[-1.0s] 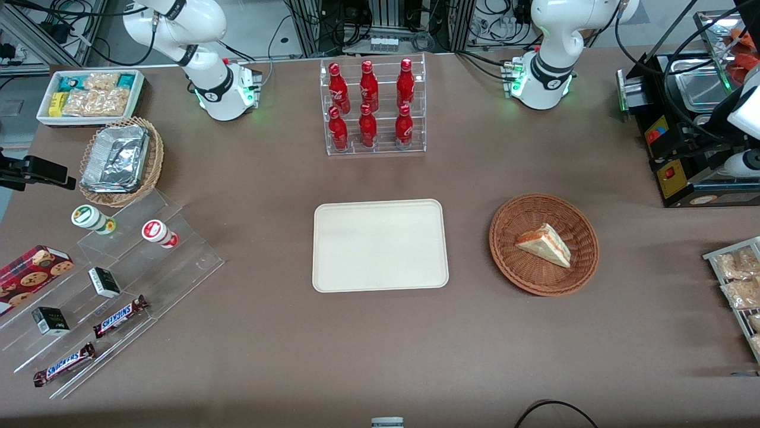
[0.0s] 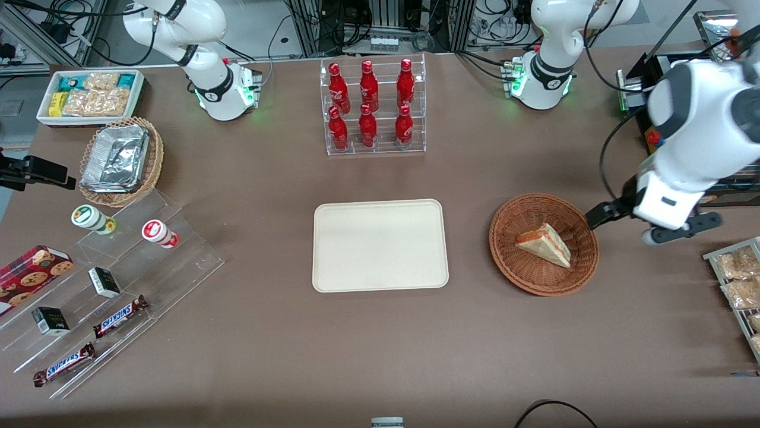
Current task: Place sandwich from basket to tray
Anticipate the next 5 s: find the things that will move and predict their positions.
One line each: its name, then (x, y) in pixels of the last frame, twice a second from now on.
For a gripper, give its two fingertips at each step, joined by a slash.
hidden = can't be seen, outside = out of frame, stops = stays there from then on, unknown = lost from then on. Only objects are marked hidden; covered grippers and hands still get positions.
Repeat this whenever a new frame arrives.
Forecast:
triangular sandwich: (545, 245) (545, 245) (545, 245) (545, 245) (545, 248) (541, 233) (472, 247) (408, 258) (384, 249) (376, 247) (375, 247)
gripper: (590, 227)/(626, 215) (558, 240)/(578, 217) (547, 244)/(561, 220) (535, 253)/(545, 231) (539, 247)/(544, 237) (532, 224)/(538, 219) (454, 231)/(461, 228) (401, 242)/(408, 241) (379, 235)/(386, 235) (374, 236)/(381, 236) (366, 237)/(385, 238)

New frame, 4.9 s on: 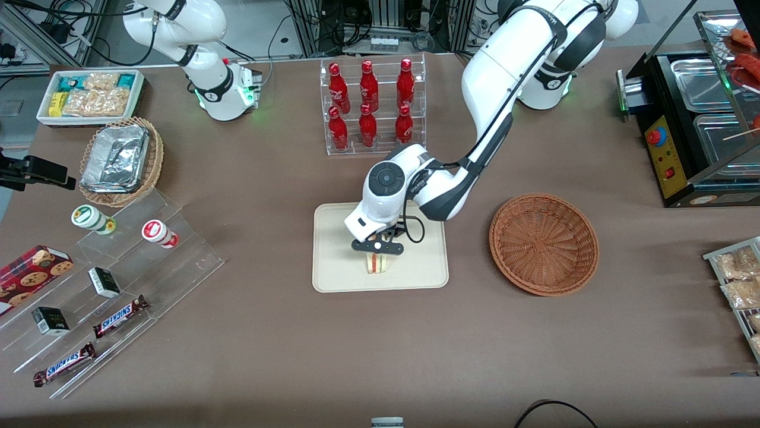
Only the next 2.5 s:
gripper: (369, 236)/(384, 237) (367, 231)/(404, 231) (454, 219)/(495, 209) (556, 186)/(602, 180) (620, 176)/(669, 175) (630, 174)/(681, 175)

